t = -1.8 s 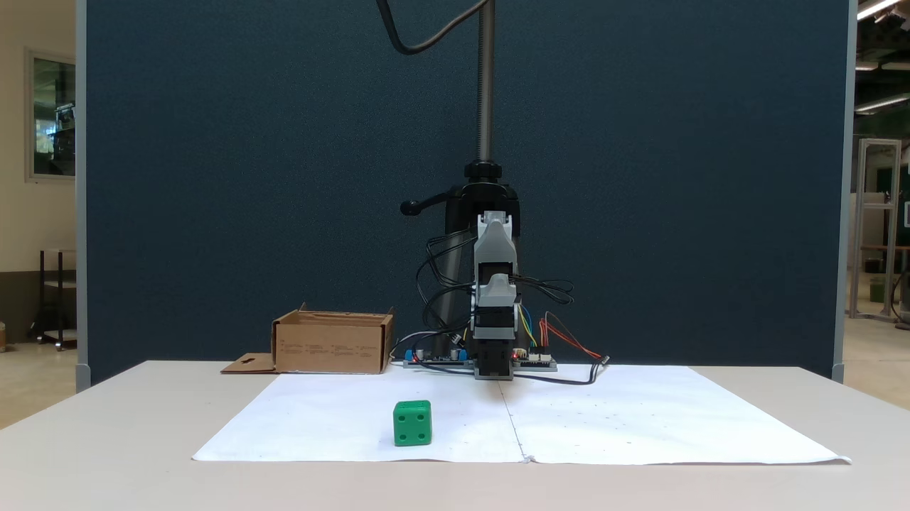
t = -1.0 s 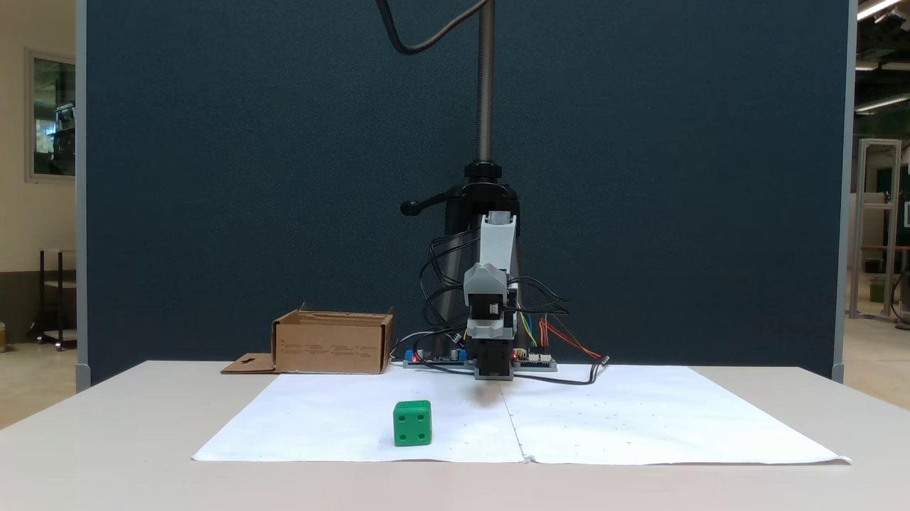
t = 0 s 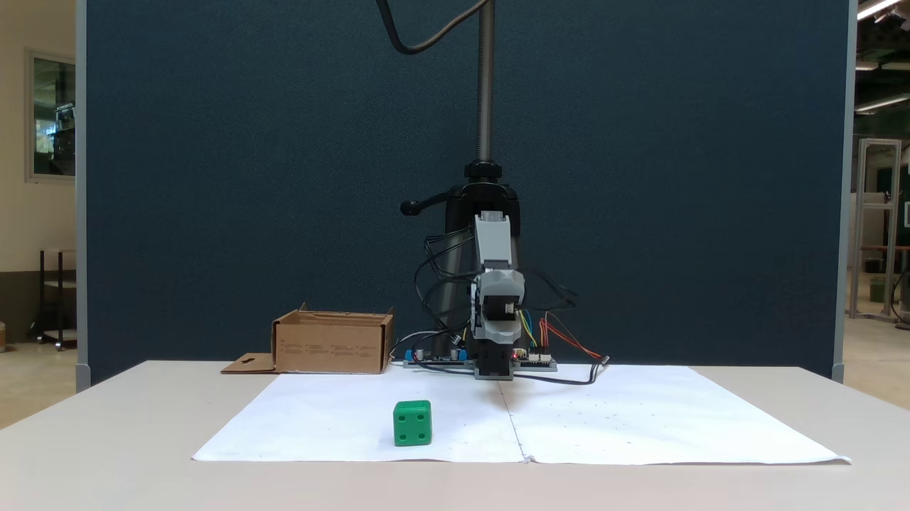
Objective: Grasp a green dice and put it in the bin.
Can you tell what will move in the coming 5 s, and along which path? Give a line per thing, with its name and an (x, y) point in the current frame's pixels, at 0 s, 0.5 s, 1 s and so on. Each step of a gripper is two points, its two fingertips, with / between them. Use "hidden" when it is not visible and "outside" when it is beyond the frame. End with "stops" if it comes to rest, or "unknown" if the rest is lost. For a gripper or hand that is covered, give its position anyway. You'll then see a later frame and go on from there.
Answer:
gripper: (513, 235)/(515, 279) (518, 195)/(518, 245) (501, 183)/(501, 230) (489, 202)/(491, 237) (466, 206)/(466, 241) (432, 203)/(429, 241) (425, 247)/(424, 277) (407, 310)/(410, 327) (414, 323)/(416, 338) (404, 337)/(417, 350) (387, 356)/(397, 368)

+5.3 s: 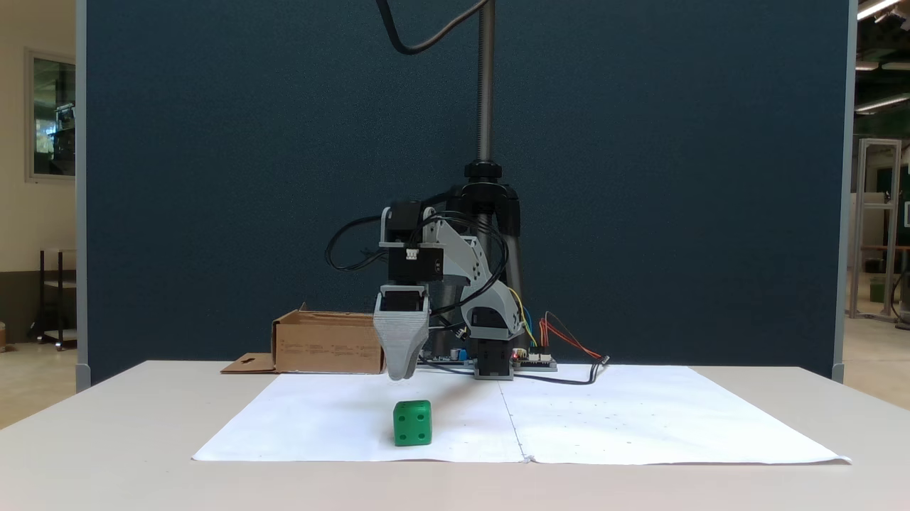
gripper: (383, 367)/(390, 375) (394, 368)/(399, 376) (395, 389)/(400, 392) (404, 421)/(408, 415) (410, 421)/(412, 418) (408, 418)/(409, 419) (402, 425)/(404, 425) (399, 445)/(402, 443) (396, 452)/(401, 449) (392, 456)/(398, 453) (386, 456)/(394, 455)

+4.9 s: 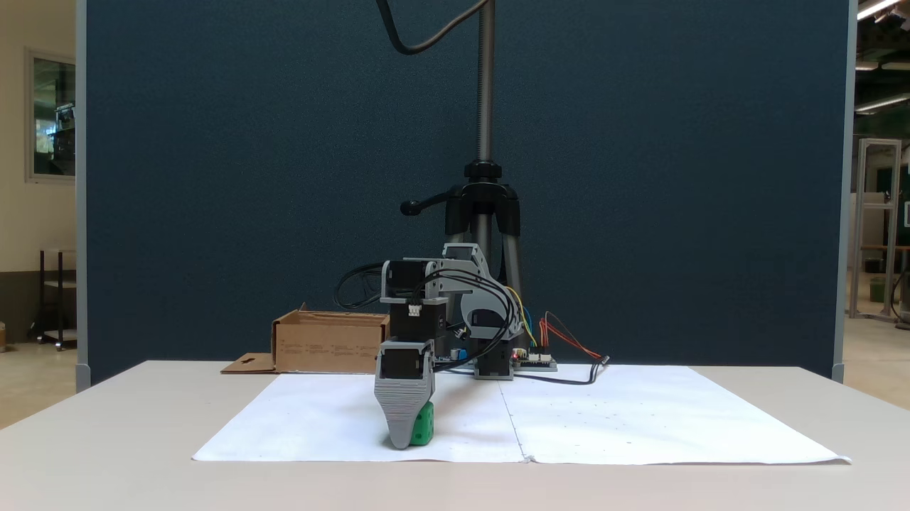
green dice: (412, 423) (412, 423) (451, 343) (450, 285) (366, 262) (329, 257) (338, 278) hidden hidden hidden hidden
gripper: (387, 456)/(394, 455) (385, 454)/(394, 454) (435, 364)/(439, 371) (475, 259)/(475, 274) (299, 253)/(316, 267) (275, 236)/(291, 248) (291, 280)/(308, 288) (277, 293)/(313, 306) (266, 278)/(302, 295) (266, 194)/(297, 232) (453, 173)/(459, 220)

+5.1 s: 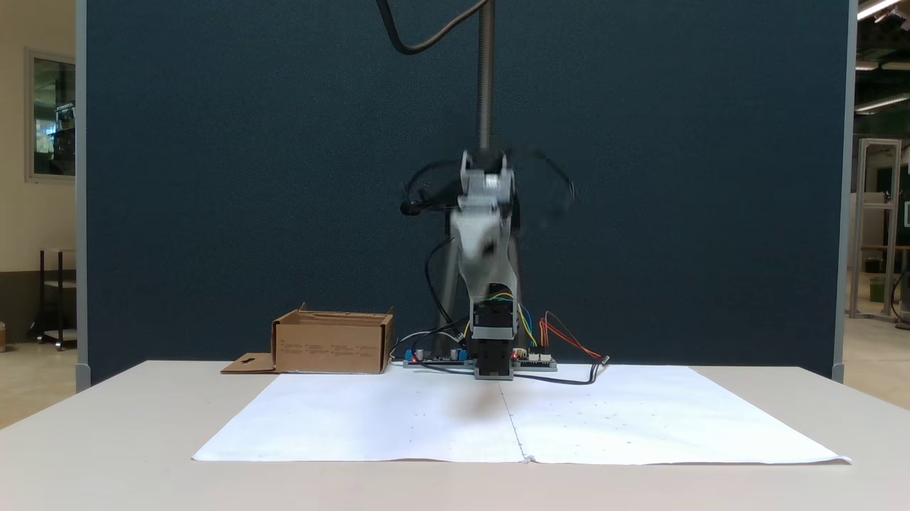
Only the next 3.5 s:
gripper: (473, 201)/(476, 245) (505, 259)/(504, 303) (519, 264)/(517, 310) (513, 243)/(513, 293) (508, 234)/(509, 278) (504, 195)/(506, 228) stops

